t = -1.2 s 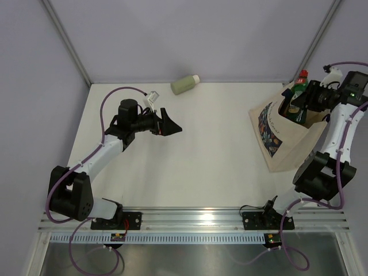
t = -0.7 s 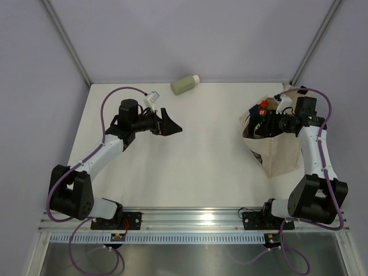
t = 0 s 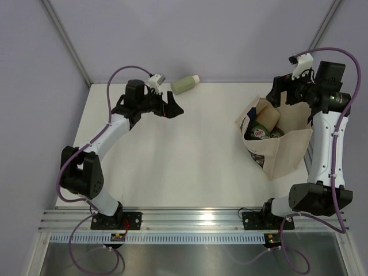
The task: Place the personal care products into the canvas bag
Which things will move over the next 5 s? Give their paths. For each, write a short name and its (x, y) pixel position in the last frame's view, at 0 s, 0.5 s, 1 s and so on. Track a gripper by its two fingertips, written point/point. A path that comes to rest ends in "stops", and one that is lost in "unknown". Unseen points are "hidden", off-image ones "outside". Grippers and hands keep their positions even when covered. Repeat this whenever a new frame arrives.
pale green bottle with white cap: (185, 85) (185, 85) (185, 85) (186, 87) (199, 105) (204, 116) (200, 118) (183, 120) (184, 115) (188, 111) (188, 110)
robot's left gripper: (170, 107)/(183, 111) (165, 83)/(178, 93) (174, 82)/(182, 94) (174, 86)/(178, 96) (187, 102)/(191, 113) (185, 122)/(194, 134) (191, 122)/(199, 130) (178, 131)/(188, 133) (182, 132)/(189, 130) (185, 121)/(191, 120) (186, 118)/(191, 117)
robot's right gripper: (267, 97)/(287, 91) (248, 109)/(258, 97) (247, 110)/(256, 100) (247, 105)/(255, 95) (247, 107)/(255, 98) (246, 110)/(253, 100) (246, 112)/(253, 102) (225, 107)/(233, 99) (189, 107)/(203, 114) (186, 99)/(199, 110) (180, 102)/(189, 111)

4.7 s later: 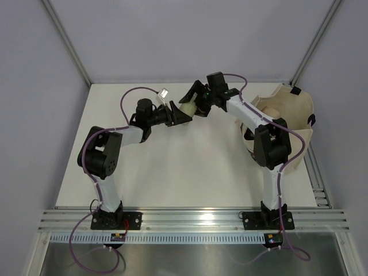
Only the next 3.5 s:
pale green bottle with white cap: (188, 110) (188, 110) (200, 93) (254, 85) (278, 107) (280, 125) (280, 129) (280, 129)
robot's left gripper: (186, 119)/(191, 118) (185, 118)/(192, 116) (175, 118)/(185, 122) (161, 125)/(175, 131) (158, 127)/(172, 133) (155, 129)/(170, 135) (153, 126)/(168, 132) (147, 120)/(164, 124)
robot's right gripper: (181, 102)/(191, 113) (180, 102)/(189, 111) (188, 89)/(195, 93) (239, 78)/(248, 77) (266, 107)/(280, 106) (270, 133)/(284, 130) (272, 117)/(291, 113) (285, 89)/(310, 90)

